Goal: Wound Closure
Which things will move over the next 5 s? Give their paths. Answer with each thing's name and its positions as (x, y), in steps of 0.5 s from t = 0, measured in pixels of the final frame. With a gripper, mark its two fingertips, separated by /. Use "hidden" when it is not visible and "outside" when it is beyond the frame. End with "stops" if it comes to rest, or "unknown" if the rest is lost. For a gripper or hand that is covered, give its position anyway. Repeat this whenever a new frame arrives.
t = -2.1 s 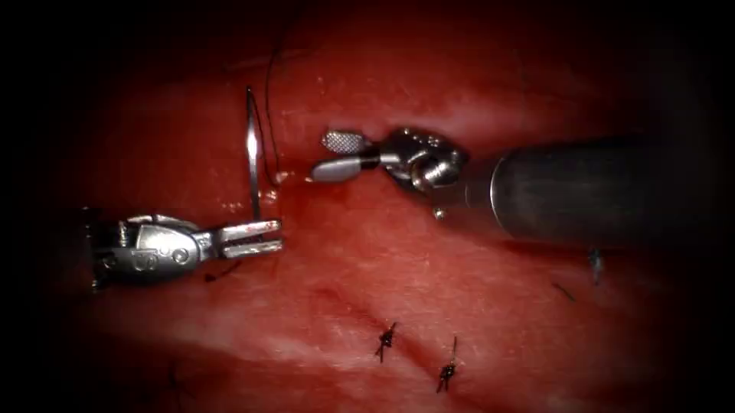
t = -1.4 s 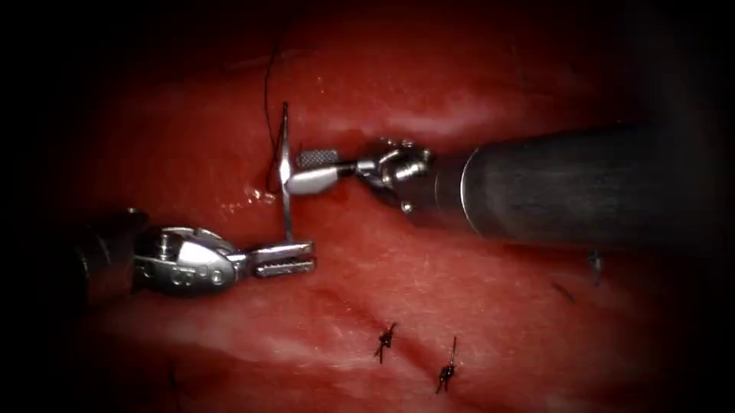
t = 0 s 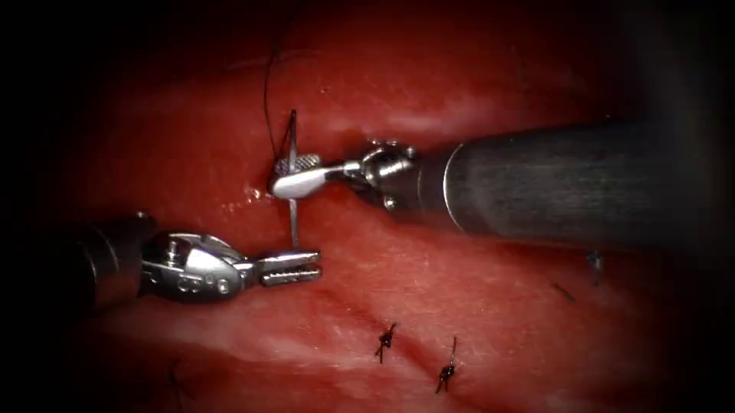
curved suture needle: (293, 188) (300, 190) (311, 190) (312, 195) (309, 198) (303, 186) (296, 158) (280, 156) stops
left gripper: (318, 256)/(320, 274) (298, 246)/(301, 274) (261, 218)/(268, 265) (279, 197)/(280, 209) (294, 179)/(295, 188) (292, 179)/(292, 185) (284, 183)/(284, 188) (278, 191)/(278, 196) (269, 200)/(269, 205) (261, 224)/(261, 233) (285, 226)/(285, 234)
right gripper: (276, 165)/(272, 188) (279, 164)/(277, 172) (289, 154)/(288, 163) (288, 143)/(287, 158) (287, 139)/(286, 155) (282, 131)/(281, 148) (276, 108)/(275, 127) (260, 112)/(259, 130) stops

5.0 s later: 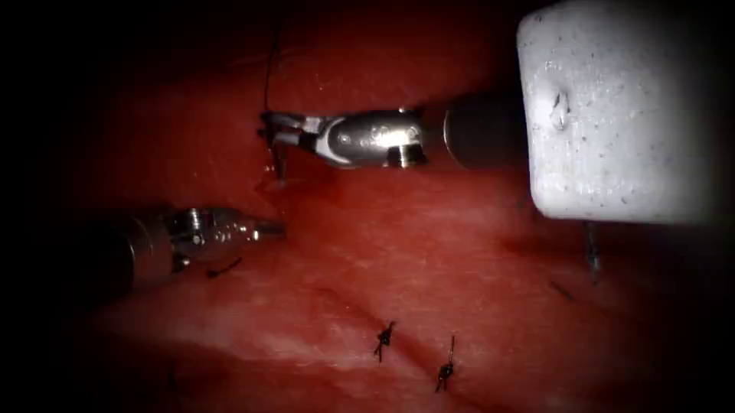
curved suture needle: (279, 157) (280, 158) (280, 158) (281, 158) (281, 157) (279, 158) (276, 163) (273, 169) (274, 172) (262, 189) (269, 179)
black suture thread: (269, 94) (268, 94) (267, 94) (266, 94) (265, 94) (260, 95) (254, 98) (249, 101) (248, 103) (239, 124) (244, 117)
left gripper: (285, 226)/(285, 234) (282, 231)/(282, 239) (280, 235)/(280, 243) (281, 237)/(281, 245) (279, 239)/(279, 247) (275, 244)/(275, 251) (272, 248)/(272, 255) (270, 252)/(270, 258) (268, 255)/(268, 260) (269, 243)/(269, 250) (259, 235)/(259, 244)
right gripper: (262, 116)/(260, 133) (262, 116)/(260, 132) (263, 115)/(261, 131) (265, 114)/(263, 129) (266, 120)/(264, 131) (264, 128)/(262, 137) (259, 139)/(257, 145) (255, 147)/(254, 153) (258, 156)/(257, 163) (242, 193)/(242, 200) (260, 173)/(260, 180)

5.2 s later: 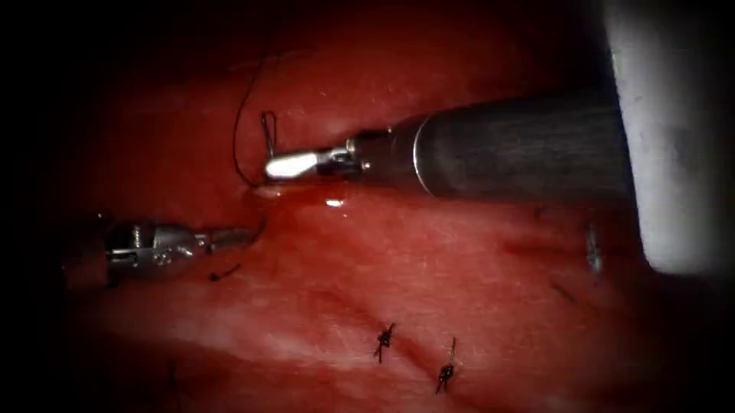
curved suture needle: (272, 176) (273, 174) (274, 172) (273, 190) (271, 208) (265, 237) (237, 303) (191, 335) (161, 332) (155, 332) (153, 324)
black suture thread: (246, 115) (256, 114) (265, 112) (264, 116) (263, 119) (258, 126) (267, 147) (271, 155) stops
left gripper: (255, 232)/(255, 241) (268, 225)/(269, 239) (281, 219)/(283, 236) (278, 230)/(277, 248) (274, 242)/(272, 261) (269, 270)/(266, 288) (233, 347)/(228, 371) (177, 393)/(172, 409) (144, 396)/(140, 411) (140, 396)/(137, 411) (137, 389)/(134, 411)
right gripper: (266, 165)/(266, 172) (295, 153)/(292, 166) (323, 140)/(317, 161) (308, 169)/(304, 185) (292, 198)/(291, 210) (268, 219)/(268, 228) (269, 212)/(269, 222) (274, 201)/(277, 232) (282, 189)/(284, 213) (281, 179)/(282, 188) (273, 177)/(273, 186)

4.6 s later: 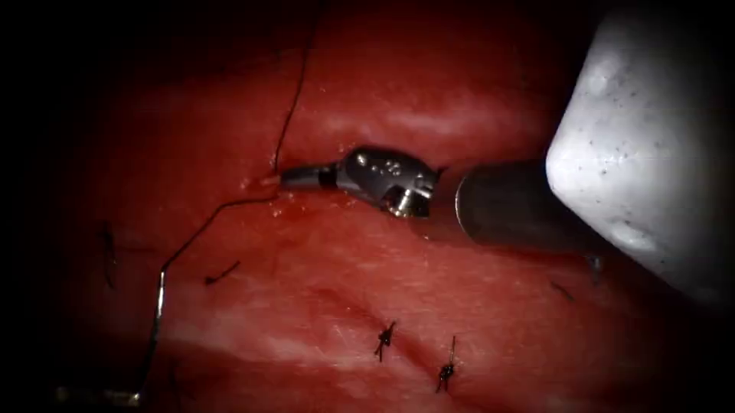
curved suture needle: (155, 334) (153, 321) (148, 304) (146, 295) (154, 294) (144, 242) (113, 266) (91, 239) (80, 225) (86, 228) (93, 227)
black suture thread: (270, 159) (272, 161) (272, 156) (272, 153) (272, 154) (262, 171) (271, 184) (268, 173) (266, 166) (265, 178) (260, 206)
left gripper: (140, 398)/(137, 411) (137, 387)/(133, 411) (134, 369)/(132, 396) (135, 359)/(133, 386) (134, 357)/(133, 384) (140, 294)/(140, 315) (108, 325)/(109, 346) (86, 292)/(88, 313) (73, 277)/(77, 297) (79, 281)/(83, 301) (92, 278)/(96, 299)
right gripper: (280, 177)/(280, 186) (271, 177)/(271, 186) (269, 182)/(268, 197) (263, 186)/(262, 200) (254, 188)/(254, 197) (270, 244)/(269, 256) (229, 304)/(227, 317) (242, 225)/(240, 267) (251, 188)/(249, 228) (258, 236)/(257, 247) (262, 314)/(261, 329)

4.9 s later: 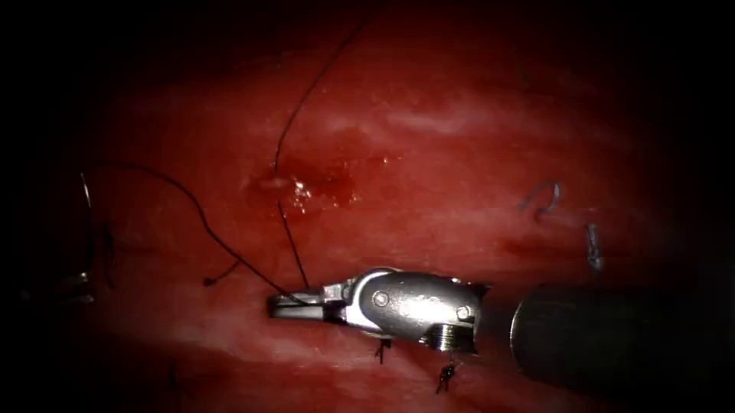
curved suture needle: (90, 226) (108, 231) (84, 225) (67, 206) hidden hidden (85, 224) (107, 241) (112, 240) (118, 248) (120, 253)
black suture thread: (262, 201) (250, 229) (266, 200) (250, 157) (255, 143) (253, 141) (229, 178) (225, 177) (225, 162) (223, 151) (223, 145)
left gripper: (87, 278)/(92, 298) (109, 281)/(114, 302) (82, 272)/(86, 293) outside outside outside (88, 268)/(94, 287) (112, 289)/(117, 307) (114, 285)/(120, 303) (121, 292)/(127, 309) (124, 296)/(130, 313)
right gripper: (270, 299)/(269, 314) (229, 374)/(229, 389) (277, 246)/(278, 304) (303, 224)/(304, 290) (285, 212)/(285, 248) (267, 218)/(266, 228) (257, 275)/(257, 298) (272, 259)/(274, 325) (335, 198)/(333, 262) (294, 126)/(281, 176) (263, 122)/(256, 145)

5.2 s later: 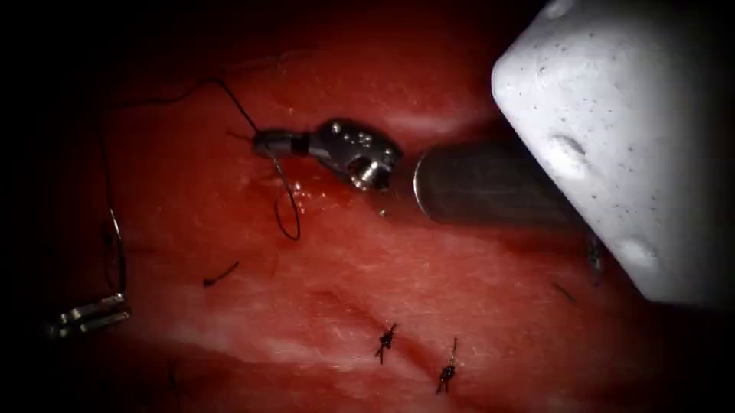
curved suture needle: (119, 254) (119, 254) (119, 255) (119, 277) (118, 293) (118, 293) (119, 293) (119, 291) (118, 272) (119, 290) (124, 289)
black suture thread: (223, 143) (223, 142) (222, 144) (226, 145) (231, 142) (234, 138) (234, 135) (232, 135) (245, 165) (250, 165) (264, 179)
left gripper: (124, 297)/(130, 314) (123, 298)/(129, 315) (123, 298)/(129, 315) (85, 319)/(100, 357) (98, 285)/(111, 320) (162, 206)/(162, 211) (200, 132)/(200, 137) (187, 87)/(189, 94) (161, 109)/(164, 118) (195, 126)/(199, 138) (209, 180)/(214, 189)
right gripper: (254, 138)/(253, 147) (255, 138)/(254, 147) (255, 139)/(254, 148) (257, 134)/(257, 144) (270, 117)/(264, 143) (289, 94)/(274, 148) (295, 102)/(279, 157) (295, 102)/(279, 156) (273, 147)/(272, 157) (233, 166)/(232, 176) (200, 164)/(200, 176)

